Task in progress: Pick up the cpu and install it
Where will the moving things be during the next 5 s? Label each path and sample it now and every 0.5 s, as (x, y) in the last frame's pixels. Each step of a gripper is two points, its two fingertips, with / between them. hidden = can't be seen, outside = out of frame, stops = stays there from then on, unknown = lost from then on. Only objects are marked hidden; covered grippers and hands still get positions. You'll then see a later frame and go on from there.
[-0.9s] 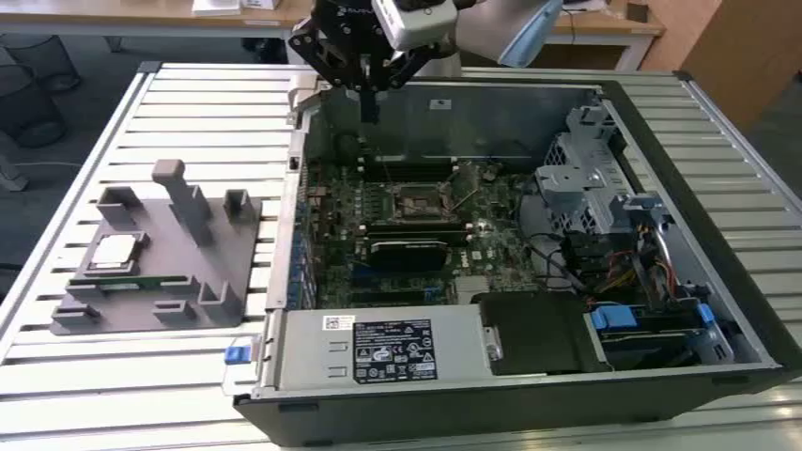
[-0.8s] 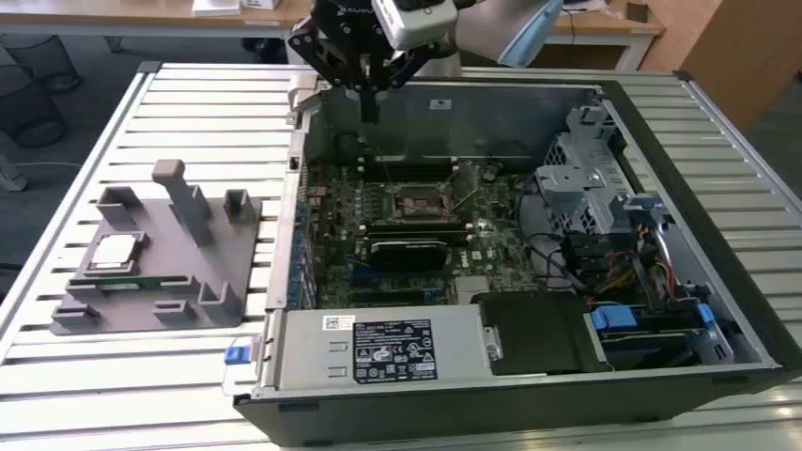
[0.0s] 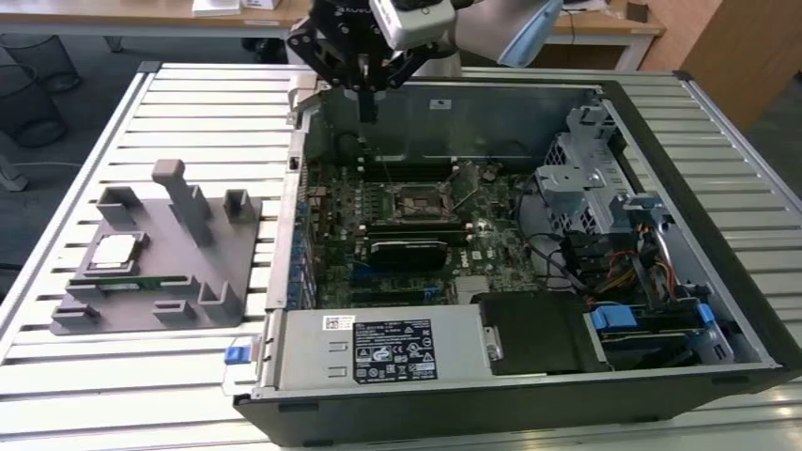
gripper: (368, 126)/(368, 126) (364, 126)/(364, 126) (360, 127)/(360, 127) (358, 127)/(357, 127) (355, 127)/(354, 127) (351, 127)/(351, 127) (347, 128)/(346, 128) (344, 128)/(343, 128) (340, 128)/(340, 128) (337, 128)/(336, 128) (334, 128)/(333, 128)

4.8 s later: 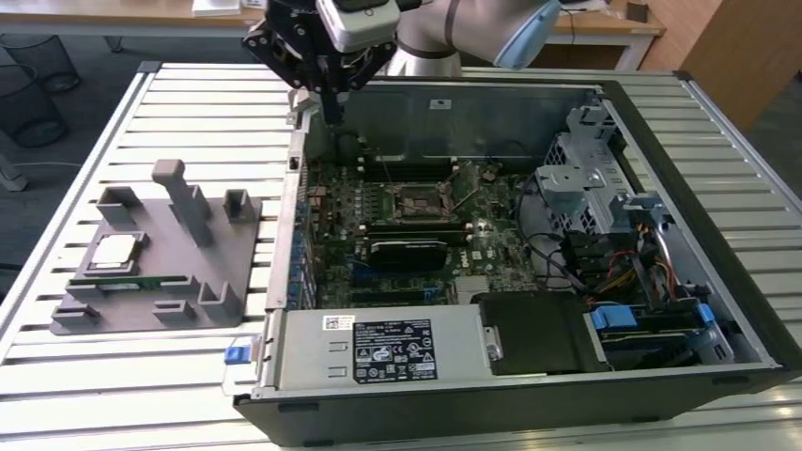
gripper: (335, 128)/(334, 128) (332, 128)/(331, 128) (329, 128)/(328, 128) (326, 129)/(325, 128) (323, 129)/(322, 129) (320, 129)/(319, 129) (317, 129)/(316, 129) (314, 129)/(313, 129) (309, 129)/(308, 129) (304, 129)/(303, 129) (298, 130)/(298, 130)

